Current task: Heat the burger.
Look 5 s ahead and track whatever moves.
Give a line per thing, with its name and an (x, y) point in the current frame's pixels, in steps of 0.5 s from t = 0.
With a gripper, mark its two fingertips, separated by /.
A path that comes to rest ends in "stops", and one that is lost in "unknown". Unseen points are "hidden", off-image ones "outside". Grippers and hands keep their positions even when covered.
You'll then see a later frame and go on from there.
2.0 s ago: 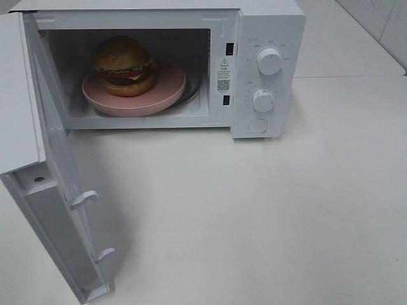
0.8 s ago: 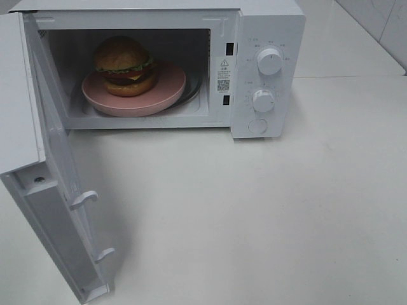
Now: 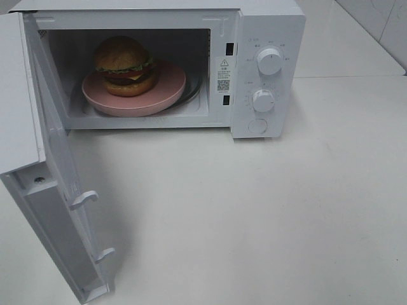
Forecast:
white microwave door: (47, 149) (47, 149) (47, 149) (47, 149) (47, 149) (52, 148) (65, 142) (103, 121) (121, 105) (128, 94) (131, 86)
left gripper: outside outside outside outside outside outside (22, 108)/(26, 114) (63, 96)/(68, 102) (97, 83)/(101, 89) (126, 65)/(131, 71) (162, 48)/(166, 53)

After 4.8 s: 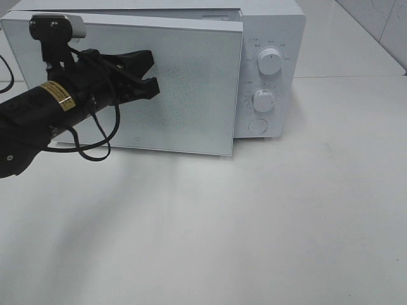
white microwave door: (130, 88) (131, 83) stops
left gripper: (148, 54)/(153, 59) (182, 39)/(187, 44) (196, 38)/(200, 43) (188, 52)/(193, 56) (151, 89)/(156, 92) (134, 128)/(139, 132) outside outside outside outside outside

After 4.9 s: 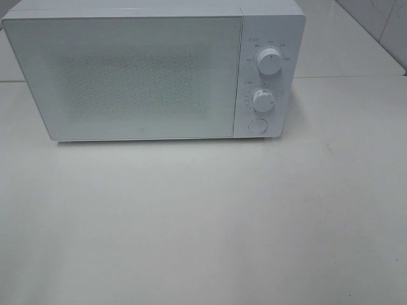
right gripper: outside outside outside outside outside outside (401, 72)/(406, 72) (380, 79)/(406, 78) (343, 90)/(388, 90) (312, 97)/(360, 96) (284, 103)/(330, 102)

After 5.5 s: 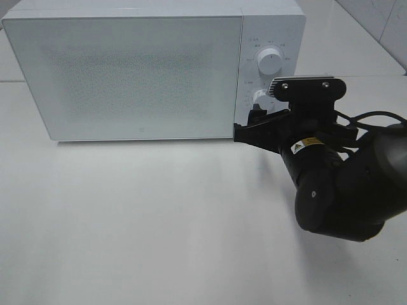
right gripper: (256, 108)/(301, 107) (251, 104)/(295, 104) (246, 101)/(288, 100) (245, 98)/(281, 98) (252, 98)/(274, 98) (253, 97)/(273, 100) (257, 92)/(270, 107) (261, 90)/(265, 110) (264, 90)/(262, 111) stops

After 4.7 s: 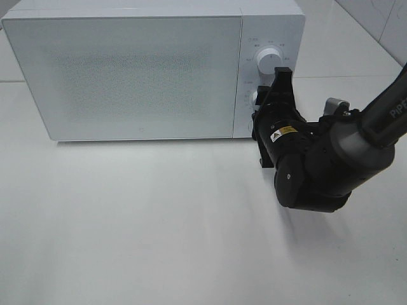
right gripper: (264, 90)/(261, 111) (263, 89)/(261, 113) (264, 88)/(262, 125) (258, 100)/(272, 132) (260, 135)/(282, 129) (294, 185)/(314, 156) (353, 212)/(375, 179) outside outside outside outside

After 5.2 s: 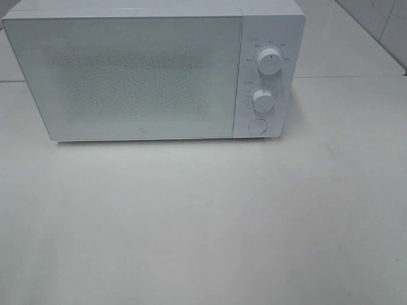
right gripper: outside outside (391, 79)/(406, 79) (382, 83)/(406, 83) (366, 89)/(406, 90) (310, 122)/(360, 123) (275, 114)/(325, 114) (285, 120)/(309, 129) (290, 126)/(294, 140) (279, 130)/(282, 140) (269, 133)/(269, 140)

